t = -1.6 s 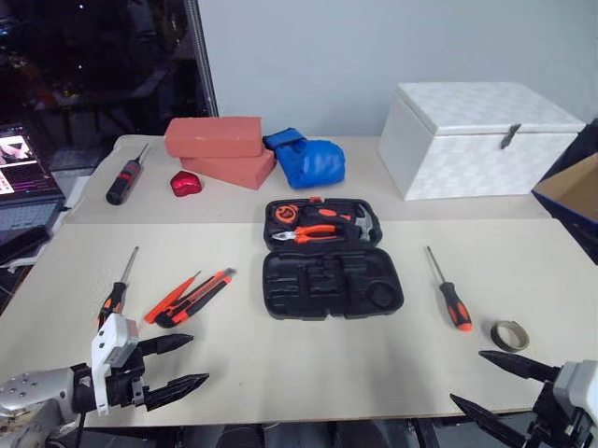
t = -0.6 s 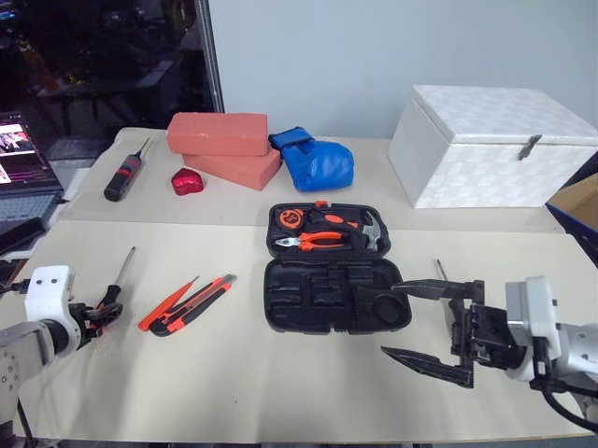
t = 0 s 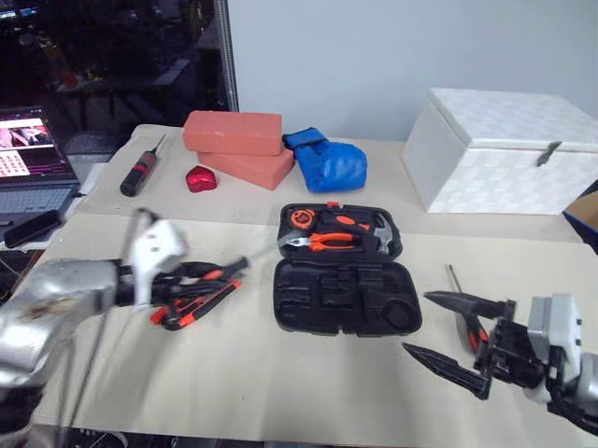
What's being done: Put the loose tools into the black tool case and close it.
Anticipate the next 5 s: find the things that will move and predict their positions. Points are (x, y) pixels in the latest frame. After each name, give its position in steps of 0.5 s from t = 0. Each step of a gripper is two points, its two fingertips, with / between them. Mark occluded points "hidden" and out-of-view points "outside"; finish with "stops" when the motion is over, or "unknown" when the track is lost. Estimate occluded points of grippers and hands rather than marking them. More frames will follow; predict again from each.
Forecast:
black tool case: (345, 272) (340, 270) (336, 267) (335, 264) (337, 265) (336, 265) (335, 264) (337, 264) (333, 263) (333, 263) (326, 262)
black and orange screwdriver: (236, 266) (281, 267) (315, 266) (316, 262) (318, 262) (316, 262) (315, 263) (317, 264) (313, 263) (313, 263) (307, 263)
black and orange screwdriver: (471, 315) (465, 310) (460, 307) (463, 309) (465, 309) (463, 308) (462, 307) (465, 309) (438, 276) (386, 262) (355, 267)
smartphone: (33, 229) (26, 233) (21, 236) (25, 235) (29, 234) (28, 238) (25, 239) (30, 237) hidden hidden hidden
left gripper: (224, 268)/(230, 282) (267, 266)/(270, 276) (301, 260)/(302, 267) (306, 245)/(307, 254) (317, 247)/(318, 253) (315, 241)/(317, 246) (312, 260)/(314, 272) (317, 266)/(322, 310) (291, 278)/(294, 326) (257, 291)/(261, 338) (248, 290)/(255, 337)
right gripper: (423, 295)/(402, 343) (449, 289)/(420, 335) (469, 285)/(435, 329) (471, 284)/(435, 324) (481, 283)/(440, 313) (484, 294)/(443, 318) (471, 297)/(434, 326) (483, 307)/(453, 315) (453, 279)/(439, 285) (393, 258)/(386, 267) (354, 261)/(351, 270)

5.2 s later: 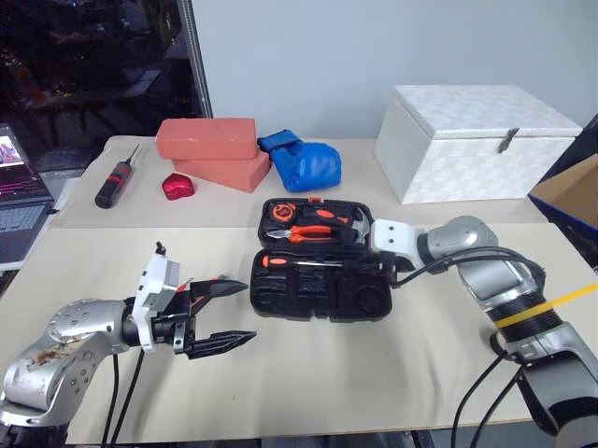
black tool case: (320, 261) (322, 261) (322, 264) (322, 266) (327, 267) stops
black and orange screwdriver: (349, 267) (332, 271) (337, 274) (343, 278) (346, 279) stops
orange voltage tester pen: (163, 304) (166, 301) (165, 301) (164, 301) (168, 300) (170, 299) (168, 295) (204, 272) (275, 271) (303, 281) (301, 282)
black tape roll: (508, 344) hidden hidden hidden hidden (521, 354) hidden hidden hidden hidden hidden
left gripper: (249, 286)/(257, 333) (251, 281)/(261, 328) (249, 280)/(259, 325) (246, 279)/(257, 323) (211, 268)/(225, 303) (161, 279)/(184, 301) (150, 294)/(165, 304) (194, 276)/(201, 284) (258, 271)/(262, 280) (285, 276)/(287, 286) (287, 276)/(287, 288)
right gripper: (348, 261)/(344, 271) (331, 267)/(328, 276) (342, 259)/(339, 265) (352, 250)/(349, 254) (351, 267)/(349, 271) (357, 278)/(353, 311) (364, 283)/(360, 336) (378, 281)/(369, 334) (405, 285)/(391, 335) (421, 289)/(402, 338) (420, 290)/(400, 339)

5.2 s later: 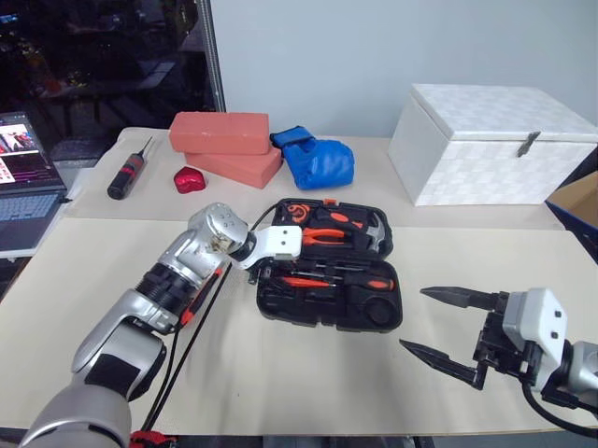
orange and black utility knife: (192, 298) (195, 298) hidden hidden hidden (190, 299) (198, 295) (264, 284) (319, 294) (314, 304) (312, 308)
left gripper: (288, 276)/(287, 289) (316, 261)/(316, 271) (299, 283)/(301, 288) (304, 274)/(306, 280) (306, 268)/(306, 275) (235, 245)/(250, 254) (197, 284)/(218, 293) (250, 280)/(261, 302) (300, 286)/(305, 304) (298, 292)/(302, 309) (310, 279)/(312, 296)
right gripper: (420, 290)/(399, 340) (419, 287)/(398, 337) (420, 288)/(398, 337) (420, 292)/(398, 340) (420, 295)/(398, 343) (416, 290)/(396, 341) (410, 283)/(395, 335) (417, 292)/(401, 344) (448, 305)/(428, 357) (459, 306)/(437, 360) (459, 305)/(437, 358)

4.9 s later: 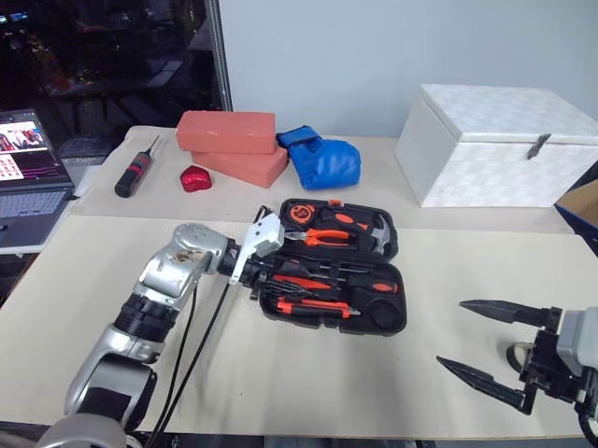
black tool case: (335, 268) (333, 270) (333, 270) (334, 270) (329, 269) (334, 270) (336, 271) (336, 271) (334, 270) (334, 269) (330, 242)
black and orange screwdriver: (317, 266) (315, 268) (315, 268) (316, 268) (311, 267) (316, 268) (318, 268) (318, 268) (315, 268) (316, 266) (310, 254)
black and orange screwdriver: (355, 283) (352, 284) (352, 284) (354, 284) (348, 282) (353, 284) (356, 285) (356, 286) (355, 286) (355, 285) (349, 268)
orange and black utility knife: (312, 308) (310, 308) (310, 308) (312, 309) (307, 308) (312, 309) (315, 309) (314, 309) (312, 310) (313, 308) (311, 294)
black tape roll: (526, 358) (523, 357) (523, 357) (523, 356) (499, 330) (406, 307) (388, 316) (385, 318) (384, 318) (384, 317) (380, 296)
left gripper: (311, 275)/(313, 294) (303, 301)/(304, 309) (328, 273)/(324, 305) (343, 288)/(333, 341) (326, 287)/(317, 335) (291, 280)/(296, 328) (279, 280)/(290, 323) (261, 230)/(286, 253) (276, 210)/(289, 218) (280, 213)/(288, 224) (269, 195)/(269, 222)
right gripper: (459, 303)/(436, 357) (469, 316)/(444, 364) (541, 329)/(498, 353) (521, 353)/(493, 363) (497, 330)/(481, 335) (400, 302)/(394, 318) (385, 308)/(380, 323) (398, 255)/(383, 275) (393, 233)/(386, 241) (396, 231)/(390, 238) (396, 205)/(389, 211)

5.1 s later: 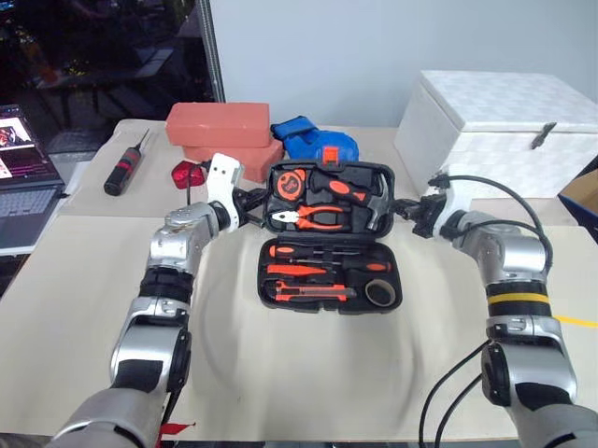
black tool case: (330, 238) (334, 272) (322, 274) (320, 257) (313, 245) (306, 235) (305, 236) (305, 237) (304, 237) stops
left gripper: (267, 192)/(266, 222) (259, 233)/(267, 256) (227, 290)/(227, 305) (254, 293)/(255, 299) (275, 271)/(278, 286) (292, 254)/(297, 276) (290, 256)/(296, 279) stops
right gripper: (396, 201)/(389, 207) (422, 252)/(410, 259) (394, 341)/(393, 344) (367, 275)/(363, 283) (364, 265)/(348, 279) (358, 255)/(333, 273) (349, 254)/(330, 268) (342, 254)/(328, 264) (341, 254)/(327, 262) (343, 253)/(325, 265) (342, 255)/(324, 269)

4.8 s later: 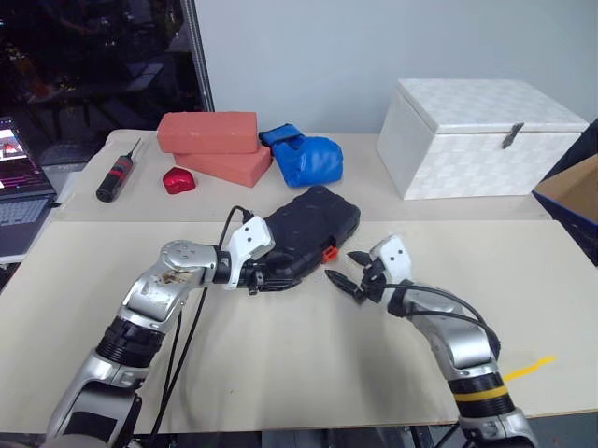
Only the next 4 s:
left gripper: (292, 259)/(301, 282) (292, 259)/(299, 281) (290, 259)/(296, 281) (290, 259)/(295, 281) (290, 259)/(295, 281) (290, 259)/(295, 281) (288, 259)/(292, 280) (289, 255)/(296, 280) (258, 275)/(273, 305)
right gripper: (347, 253)/(324, 271) (336, 258)/(325, 265) (336, 253)/(331, 256) (332, 243)/(328, 247) (336, 250)/(331, 254) (340, 258)/(336, 262) (334, 250)/(330, 254) (326, 241)/(321, 245) (382, 263)/(368, 288)

